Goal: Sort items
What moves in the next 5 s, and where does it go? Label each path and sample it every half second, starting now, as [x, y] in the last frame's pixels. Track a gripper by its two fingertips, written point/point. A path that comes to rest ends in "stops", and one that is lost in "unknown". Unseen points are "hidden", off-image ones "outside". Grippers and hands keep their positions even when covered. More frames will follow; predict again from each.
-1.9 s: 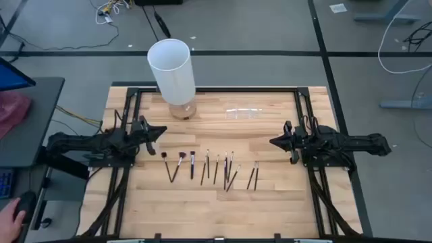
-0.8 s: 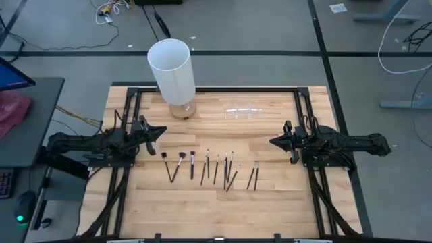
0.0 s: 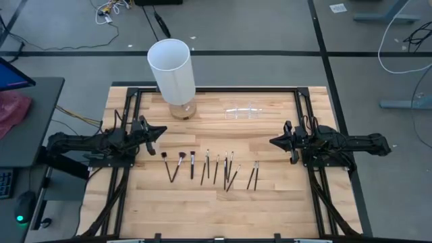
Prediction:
robot's left gripper: [167, 127]/[167, 128] [167, 127]/[167, 128] [167, 127]/[167, 128] [167, 127]/[167, 128] [167, 128]/[167, 128] [169, 133]/[169, 133] [169, 134]/[169, 134] stops
robot's right gripper: [270, 141]/[270, 141] [272, 134]/[271, 134] [259, 144]/[259, 144] [255, 161]/[256, 161] [245, 169]/[246, 168] [252, 180]/[257, 173] [255, 176]/[262, 172] [254, 174]/[261, 169] [254, 176]/[260, 171] [256, 178]/[258, 176] [255, 173]/[255, 172]

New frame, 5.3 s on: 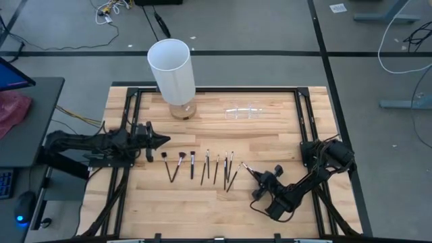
thin makeup brush with pale tip: [256, 177] [263, 177] [262, 178] [262, 178] [262, 178] [261, 177] [258, 178] [244, 179] [231, 178] [226, 181] [225, 182]
robot's left gripper: [171, 138]/[171, 139] [171, 146]/[171, 146] [171, 148]/[171, 148] [171, 148]/[171, 148] [171, 148]/[171, 148] [170, 150]/[170, 150] [170, 156]/[170, 156] [177, 162]/[177, 162] [194, 170]/[194, 174] [209, 170]/[206, 181] [216, 174]/[213, 183]
robot's right gripper: [257, 174]/[258, 173] [261, 174]/[261, 174] [258, 176]/[259, 176] [256, 176]/[259, 173] [256, 172]/[258, 170] [258, 172]/[258, 172] [250, 171]/[250, 171] [236, 173]/[236, 173] [221, 174]/[221, 174] [218, 180]/[218, 180] [218, 180]/[218, 180]

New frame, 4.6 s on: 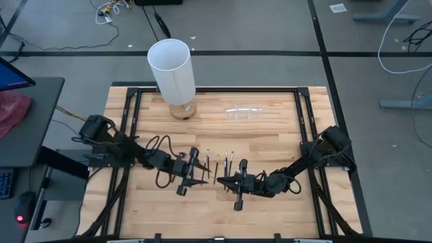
thin makeup brush with pale tip: [225, 182] [225, 182] [225, 182] [223, 183] [222, 158] [221, 116] [222, 100] [225, 100] [228, 103] [226, 105] [225, 106]
robot's left gripper: [212, 172]/[208, 183] [216, 174]/[214, 182] [215, 177]/[215, 179] [215, 180]/[215, 180] [219, 160]/[219, 160] [228, 118]/[228, 118] [224, 96]/[224, 96] [225, 99]/[226, 99] [228, 101]/[228, 101] [226, 103]/[227, 104] [225, 102]/[227, 104]
robot's right gripper: [218, 180]/[218, 180] [218, 180]/[218, 180] [218, 180]/[218, 180] [219, 178]/[220, 177] [245, 177]/[249, 171] [240, 188]/[242, 183] [236, 182]/[239, 177] stops

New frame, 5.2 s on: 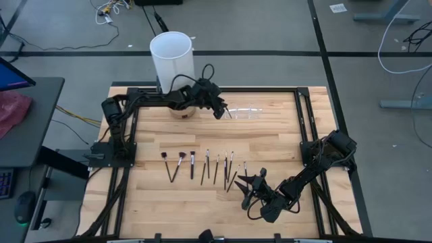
robot's left gripper: [224, 101]/[227, 105] [227, 103]/[230, 109] [230, 129]/[231, 137] [200, 151]/[202, 159] [178, 157]/[182, 163] [176, 162]/[180, 167] [175, 159]/[180, 164] [174, 161]/[179, 165] [175, 163]/[177, 165] [176, 164]/[177, 165] [183, 169]/[183, 169]
robot's right gripper: [234, 181]/[237, 176] [234, 181]/[237, 176] [234, 181]/[237, 176] [230, 180]/[236, 172] [225, 161]/[232, 152] [218, 165]/[223, 155] [213, 171]/[217, 160] [214, 173]/[217, 162] [215, 174]/[218, 163] [226, 173]/[229, 161] [228, 175]/[230, 163]

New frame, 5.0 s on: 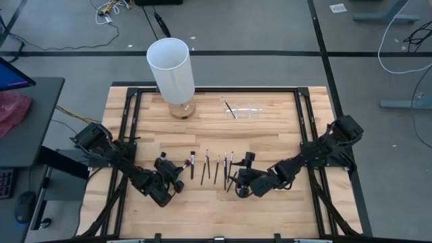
large fluffy makeup brush: [177, 171] [177, 171] [177, 171] [177, 171] [177, 171] [177, 171] [176, 170] [179, 169] [198, 172] [208, 176] [212, 176]
robot's left gripper: [183, 169]/[183, 169] [181, 168]/[182, 170] [175, 172]/[178, 178] [173, 169]/[176, 174] [175, 166]/[178, 170] [176, 167]/[176, 168] [176, 169]/[176, 170] [180, 167]/[180, 168] [201, 171]/[201, 173] [209, 176]/[209, 177] [210, 177]/[210, 178]
robot's right gripper: [228, 175]/[230, 163] [227, 175]/[230, 163] [227, 175]/[230, 163] [227, 175]/[230, 163] [227, 175]/[230, 163] [228, 174]/[230, 163] [228, 174]/[230, 163] [227, 174]/[230, 162] [219, 178]/[220, 166] [209, 179]/[209, 166] [212, 185]/[211, 176]

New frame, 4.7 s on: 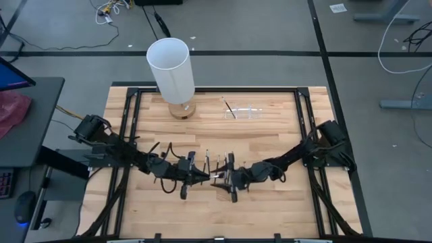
large fluffy makeup brush: [210, 177] [214, 176] [218, 174] [247, 136] [264, 97] [262, 103] [259, 106] stops
robot's left gripper: [210, 177]/[210, 178] [210, 177]/[210, 178] [210, 174]/[210, 178] [204, 157]/[206, 164] stops
robot's right gripper: [211, 185]/[210, 173] [211, 183]/[211, 178] [215, 177]/[215, 176] [247, 128]/[247, 127] [261, 99]/[261, 99] [256, 106]/[257, 105] [256, 104]/[257, 103] [255, 102]/[258, 100] [261, 88]/[266, 86] [249, 108]/[251, 105] [241, 171]/[241, 170]

